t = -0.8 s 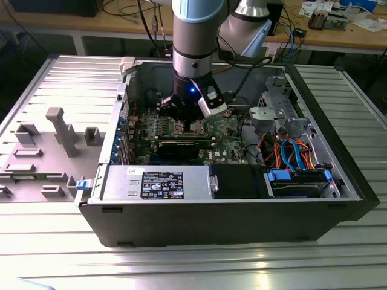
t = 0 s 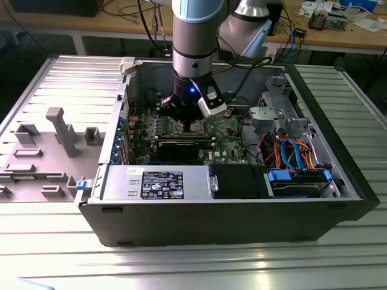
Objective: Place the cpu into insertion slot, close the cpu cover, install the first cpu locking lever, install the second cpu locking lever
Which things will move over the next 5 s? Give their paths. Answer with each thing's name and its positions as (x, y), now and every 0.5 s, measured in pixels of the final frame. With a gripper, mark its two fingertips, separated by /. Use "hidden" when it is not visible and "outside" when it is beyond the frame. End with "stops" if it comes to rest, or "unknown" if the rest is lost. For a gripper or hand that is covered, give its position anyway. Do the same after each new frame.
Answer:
metal cpu locking lever: (183, 126) (183, 126) (182, 126) (181, 126) (179, 127) (177, 127) (176, 128) stops
gripper: (187, 129)/(187, 129) (187, 129)/(187, 129) (186, 129)/(185, 129) (182, 131)/(182, 131) (181, 131)/(180, 131) (179, 132)/(179, 132) (176, 133)/(176, 133) (175, 134)/(175, 134) stops

